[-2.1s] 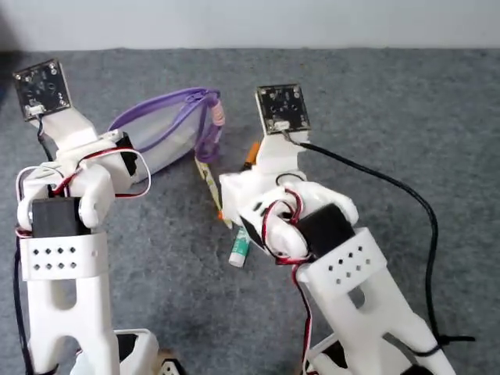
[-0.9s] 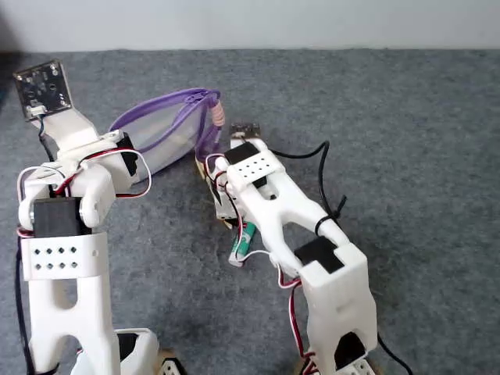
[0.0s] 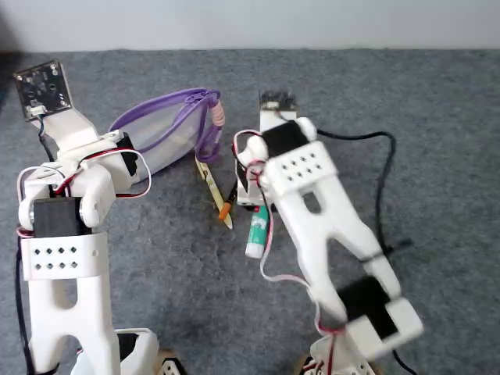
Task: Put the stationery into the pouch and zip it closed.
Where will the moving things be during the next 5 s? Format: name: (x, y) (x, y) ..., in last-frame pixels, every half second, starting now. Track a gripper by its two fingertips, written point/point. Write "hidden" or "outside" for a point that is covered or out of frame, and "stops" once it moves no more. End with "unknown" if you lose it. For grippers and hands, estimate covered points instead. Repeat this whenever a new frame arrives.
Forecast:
green and white glue stick: (260, 221) (230, 129) (194, 117) (159, 105) hidden hidden hidden hidden hidden hidden hidden
orange and black marker: (240, 180) (240, 180) (240, 180) (240, 180) (240, 180) (240, 180) (240, 180) (240, 180) (242, 184) (245, 190) (245, 191)
right gripper: (252, 205)/(273, 206) (221, 108)/(250, 105) (181, 99)/(210, 91) (141, 91)/(170, 78) (145, 110)/(169, 94) (193, 107)/(201, 94) (248, 144)/(272, 139) (250, 156)/(278, 154) (243, 160)/(264, 160) (241, 160)/(252, 160) (239, 153)/(250, 153)

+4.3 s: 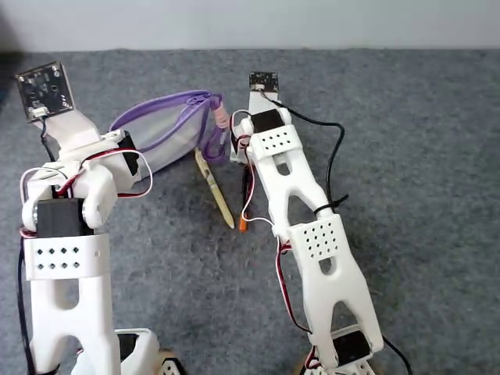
orange and black marker: (245, 190) (245, 190) (244, 191) (244, 191) (182, 102) (155, 76) (153, 98) hidden (148, 146) stops
right gripper: (242, 163)/(252, 162) (240, 156)/(251, 155) (237, 149)/(249, 148) (235, 142)/(247, 141) (171, 69)/(186, 64) (137, 52)/(152, 43) (140, 86)/(156, 73) (167, 118)/(191, 101) (216, 163)/(243, 155) (216, 193)/(241, 186) (214, 201)/(235, 195)

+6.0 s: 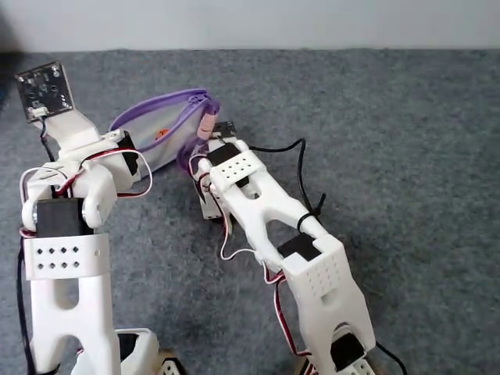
pale yellow pen: (218, 194) (246, 208) (274, 223) (285, 227) (284, 223) (284, 220) (279, 204) (272, 179) (260, 150) (227, 107) (189, 85)
right gripper: (216, 206)/(227, 204) (246, 219)/(271, 218) (275, 232)/(315, 232) (284, 227)/(323, 227) (280, 210)/(308, 209) (276, 193)/(293, 191) (269, 169)/(284, 166) (260, 141)/(279, 136) (248, 112)/(269, 105) (221, 76)/(241, 69) (185, 58)/(203, 51)

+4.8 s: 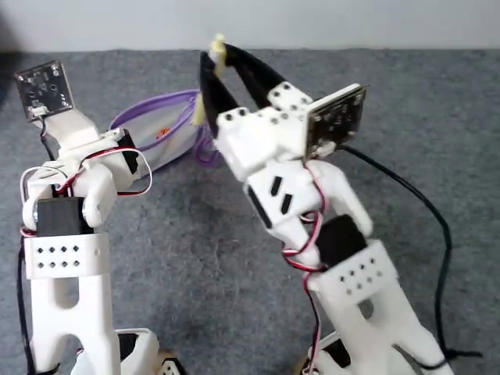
orange and black marker: (151, 143) (151, 143) hidden hidden (156, 131) hidden hidden hidden hidden hidden (164, 135)
pale yellow pen: (208, 81) (161, 91) (164, 117) (166, 118) (168, 118) (160, 123) (146, 131) hidden hidden hidden (153, 142)
right gripper: (205, 54)/(225, 48) (154, 63)/(171, 57) (155, 105)/(183, 96) (164, 98)/(192, 89) (174, 90)/(200, 81) (165, 94)/(189, 87) (145, 105)/(163, 102) (144, 115)/(160, 112) (143, 124)/(157, 123) (173, 105)/(182, 100) (217, 101)/(225, 93)

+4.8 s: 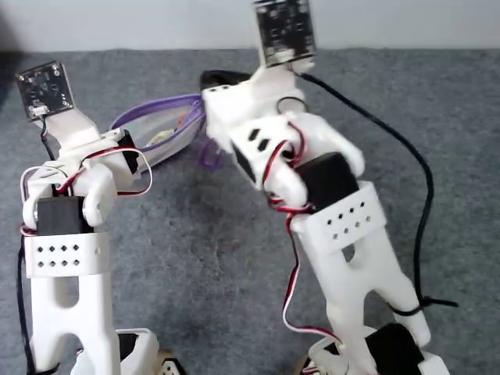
translucent pouch with purple zipper: (161, 135) (161, 135) (160, 135) (160, 134) (160, 133) (162, 134) (171, 141) (176, 150) (170, 155) (171, 150) (171, 158)
green and white glue stick: hidden hidden hidden hidden hidden hidden hidden (176, 178) (173, 184) (184, 178) (192, 179)
orange and black marker: (164, 135) (164, 135) (163, 135) (163, 134) (162, 134) (163, 135) (172, 144) (177, 155) (172, 164) (179, 158) (184, 166)
pale yellow pen: (153, 142) (153, 142) (153, 142) (153, 141) (153, 140) (156, 142) (177, 154) (192, 168) (188, 177) (191, 172) hidden
left gripper: (125, 148)/(130, 152) (125, 148)/(130, 152) (124, 147)/(130, 151) (124, 147)/(130, 151) (124, 147)/(130, 151) (123, 146)/(134, 148) (116, 139)/(157, 136) (99, 133)/(159, 127) (66, 134)/(107, 134) (66, 141)/(107, 145) (68, 145)/(122, 151)
right gripper: (203, 84)/(208, 74) (219, 126)/(239, 120) (212, 130)/(234, 125) (211, 122)/(230, 117) (213, 114)/(228, 109) (214, 104)/(226, 99) (214, 84)/(228, 76) (208, 73)/(223, 63) (182, 82)/(198, 72) (167, 73)/(186, 64) (168, 87)/(183, 78)

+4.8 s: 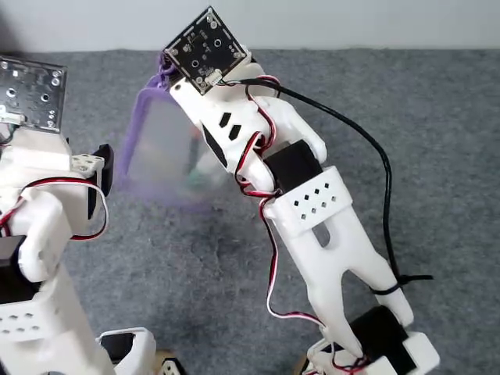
translucent pouch with purple zipper: (177, 150) (162, 170) (155, 187) (152, 189) (148, 190) (138, 174) (125, 190) (129, 198) (144, 187) (159, 176) (157, 194)
green and white glue stick: (202, 172) (177, 189) (175, 203) (173, 202) (172, 200) (164, 188) (135, 219) (132, 231) (154, 212) (175, 194) (184, 207)
orange and black marker: (192, 156) (171, 180) hidden hidden hidden hidden hidden hidden hidden hidden (175, 209)
left gripper: (66, 141)/(108, 145) (70, 152)/(143, 159) (95, 170)/(149, 186) (117, 167)/(159, 184) (139, 164)/(168, 182) (146, 163)/(159, 171) (140, 156)/(147, 160) (134, 151)/(151, 155) (133, 150)/(165, 155) (131, 149)/(179, 155) (114, 141)/(167, 153)
right gripper: (168, 69)/(183, 60) (169, 114)/(183, 105) (158, 145)/(172, 136) (165, 143)/(179, 133) (172, 141)/(186, 130) (194, 125)/(208, 113) (204, 106)/(217, 94) (200, 102)/(214, 89) (193, 110)/(206, 95) (185, 118)/(199, 101) (172, 129)/(185, 111)

